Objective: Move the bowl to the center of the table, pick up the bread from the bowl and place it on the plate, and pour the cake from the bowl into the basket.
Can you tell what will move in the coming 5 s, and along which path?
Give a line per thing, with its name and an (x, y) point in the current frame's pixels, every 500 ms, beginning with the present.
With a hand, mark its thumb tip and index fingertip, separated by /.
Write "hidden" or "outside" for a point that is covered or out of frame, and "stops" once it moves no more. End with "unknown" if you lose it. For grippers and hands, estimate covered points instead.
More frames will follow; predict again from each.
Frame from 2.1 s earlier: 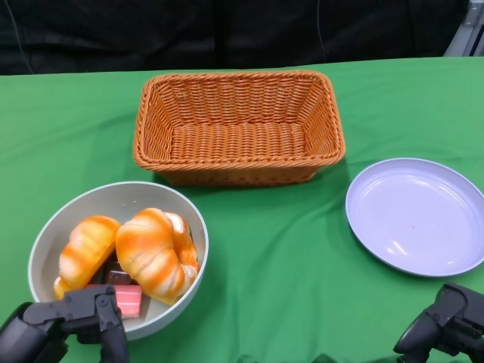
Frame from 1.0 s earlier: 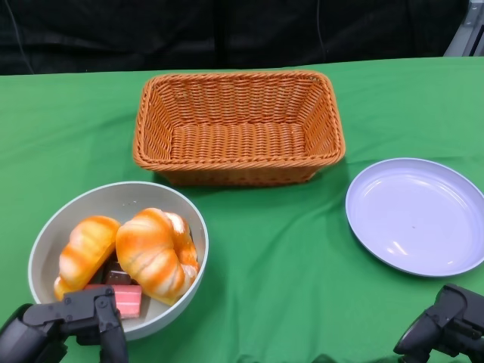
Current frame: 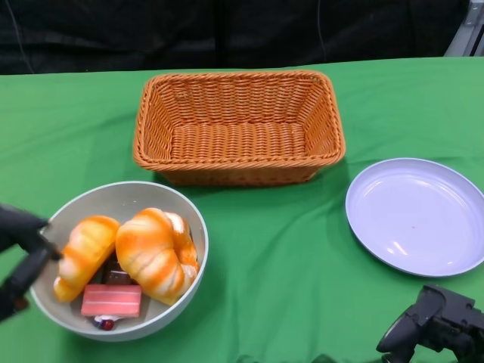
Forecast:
grey bowl: (119, 261) (119, 261) (119, 261) (119, 261) (130, 262) (145, 261) (163, 260) (174, 259) stops
orange striped croissant: (157, 255) (157, 255) (157, 255) (157, 255) (167, 253) (180, 247) (194, 238) (203, 233) stops
golden croissant: (85, 256) (85, 256) (85, 256) (85, 256) (96, 261) (112, 267) (133, 273) (145, 276) stops
salmon pink cake slice: (111, 305) (111, 305) (111, 305) (111, 305) (125, 306) (146, 306) (172, 304) (188, 303) stops
chocolate cake slice: (117, 274) (117, 274) (117, 274) (117, 274) (129, 275) (145, 274) (165, 273) (176, 272) stops
yellow cake slice: (157, 291) (157, 291) (157, 291) (157, 291) (169, 289) (183, 283) (198, 275) (207, 270) stops
left robot hand: (50, 253)/(60, 257) (20, 220)/(17, 171) (18, 237)/(0, 197) (21, 248)/(5, 212) (32, 245)/(39, 230) (51, 250)/(71, 247) (74, 261)/(101, 262) (81, 259)/(108, 257) (65, 237)/(82, 227) (65, 223)/(74, 214) (85, 219)/(86, 217)
right robot hand: (383, 360)/(377, 349) (377, 359)/(371, 348) (368, 361)/(363, 350) (361, 361)/(356, 352) (360, 361)/(355, 351) (358, 361)/(353, 350) (355, 361)/(350, 351) (353, 361)/(348, 351) (352, 361)/(347, 352) (350, 361)/(345, 353) (347, 361)/(342, 353)

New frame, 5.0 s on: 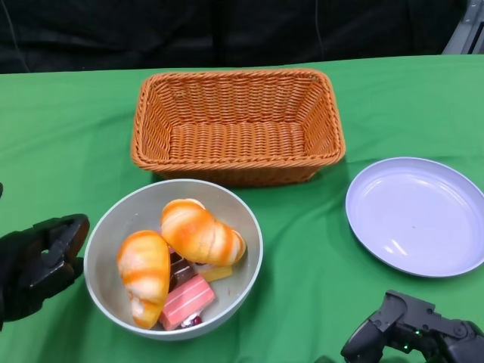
grey bowl: (174, 259) (183, 261) (206, 267) (225, 269) (248, 271) (256, 273) (252, 273) stops
orange striped croissant: (203, 233) (211, 236) (233, 241) (250, 243) (270, 245) (279, 247) stops
golden croissant: (145, 276) (154, 279) (175, 283) (193, 285) (215, 287) (223, 288) stops
salmon pink cake slice: (188, 303) (196, 306) (216, 312) (233, 314) (253, 316) (261, 318) stops
chocolate cake slice: (176, 272) (185, 275) (207, 280) (224, 282) (245, 283) (253, 284) stops
yellow cake slice: (207, 270) (215, 273) (236, 279) (252, 281) (270, 283) (278, 284) stops
bright pink cake slice: (168, 242) (176, 244) (197, 247) (213, 248) (234, 250) (242, 251) stops
left robot hand: (85, 219)/(86, 217) (114, 220)/(116, 214) (139, 224)/(138, 220) (158, 227)/(154, 228) (177, 227)/(174, 228) (182, 230)/(176, 225) (161, 237)/(155, 217) (127, 247)/(127, 209) (110, 252)/(115, 213) (116, 251)/(127, 238) (120, 251)/(133, 243)
right robot hand: (347, 361)/(342, 353) (346, 361)/(340, 352) (346, 361)/(340, 352) (343, 361)/(337, 352) (341, 361)/(335, 353) (342, 361)/(335, 353) (348, 361)/(341, 345) (358, 356)/(350, 328) (357, 345)/(346, 296) (339, 327)/(323, 245) (306, 287)/(297, 208)

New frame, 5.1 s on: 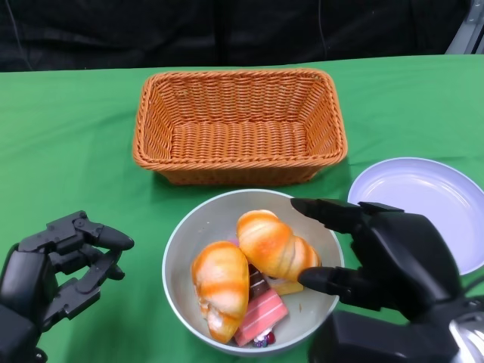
grey bowl: (252, 273) (257, 272) (261, 272) stops
orange striped croissant: (276, 247) (272, 241) (268, 237) (265, 241) (288, 218) (311, 194) (359, 199) (413, 212) (420, 225) (412, 236) (412, 237)
golden croissant: (219, 289) (226, 286) (230, 285) (229, 293) (232, 294) stops
salmon pink cake slice: (259, 318) (268, 312) (275, 309) (279, 315) stops
chocolate cake slice: (250, 284) (254, 280) (257, 278) (259, 286) stops
yellow cake slice: (277, 284) (278, 275) (278, 267) hidden hidden (278, 272) stops
bright pink cake slice: (239, 252) hidden hidden hidden hidden (251, 254) stops
left robot hand: (121, 251)/(134, 244) (121, 253)/(135, 245) (121, 254)/(136, 246) (119, 254)/(138, 247) (119, 252)/(137, 245) (119, 250)/(136, 243) (116, 249)/(132, 242) (112, 249)/(127, 242) stops
right robot hand: (298, 278)/(291, 201) (279, 278)/(272, 201) (262, 277)/(255, 202) (251, 267)/(243, 207) (279, 245)/(272, 185) (306, 224)/(301, 163) (352, 225)/(352, 169) (402, 233)/(408, 182) (410, 248)/(412, 196) (398, 265)/(394, 203) (366, 268)/(370, 185)

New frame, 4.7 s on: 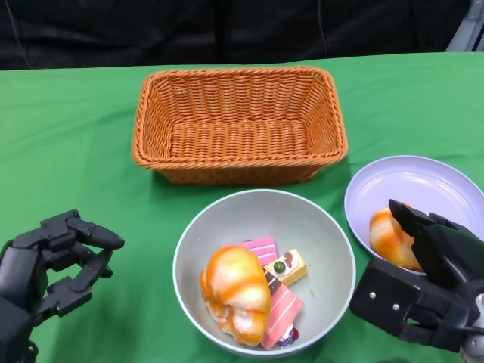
left robot hand: (111, 250)/(124, 243) (112, 251)/(124, 245) (113, 252)/(126, 246) (116, 251)/(129, 245) (117, 249)/(130, 243) (118, 249)/(131, 243) (119, 249)/(132, 243) (121, 249)/(135, 243) stops
right robot hand: (393, 268)/(389, 202) (347, 268)/(357, 175) (307, 274)/(316, 165) (271, 296)/(258, 200) (250, 295)/(234, 218) (251, 294)/(237, 229) (247, 284)/(238, 231) (244, 276)/(238, 232) (235, 287)/(230, 237) (227, 297)/(221, 242) (229, 286)/(224, 243)

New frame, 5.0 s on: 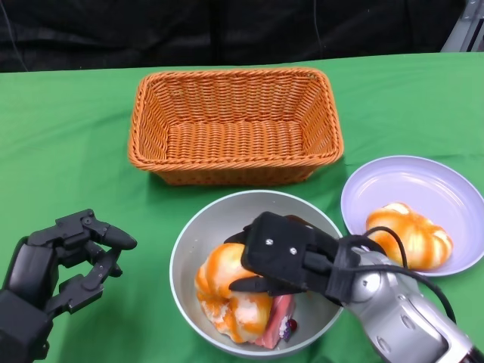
golden croissant: (234, 293) (236, 286) (242, 259) (278, 232) (314, 206) (349, 180) (408, 180) (442, 184) (441, 193) (441, 199) (447, 195)
left robot hand: (119, 250)/(137, 244) (118, 250)/(136, 244) (118, 249)/(135, 243) (117, 250)/(134, 244) (116, 250)/(133, 244) (116, 251)/(132, 245) (113, 251)/(129, 244) (111, 250)/(126, 244) stops
right robot hand: (229, 286)/(224, 243) (236, 273)/(234, 238) (247, 256)/(235, 214) (280, 244)/(270, 196) (313, 231)/(305, 177) (346, 218)/(340, 159) (399, 215)/(404, 158) (430, 215)/(440, 161) (430, 219)/(437, 167) (432, 220)/(436, 171) (439, 217)/(444, 167)

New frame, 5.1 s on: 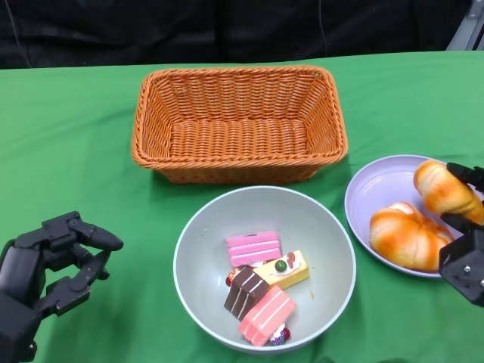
golden croissant: (448, 194) (455, 191) (453, 197) (440, 195) (436, 195) stops
left robot hand: (109, 251)/(123, 245) (108, 252)/(123, 246) (107, 250)/(124, 244) (107, 250)/(125, 244) (107, 250)/(125, 245) (107, 250)/(125, 245) (108, 251)/(126, 245) (114, 260)/(134, 248) (137, 298)/(170, 254) (159, 324)/(200, 270) (180, 329)/(219, 301)
right robot hand: (441, 216)/(446, 166) (446, 213)/(451, 163) (446, 219)/(449, 171) (439, 217)/(444, 168) (430, 213)/(443, 159) (419, 204)/(437, 147) (400, 215)/(414, 152) (378, 244)/(378, 191) (383, 255)/(376, 229) (386, 259)/(374, 250) (384, 255)/(375, 245)

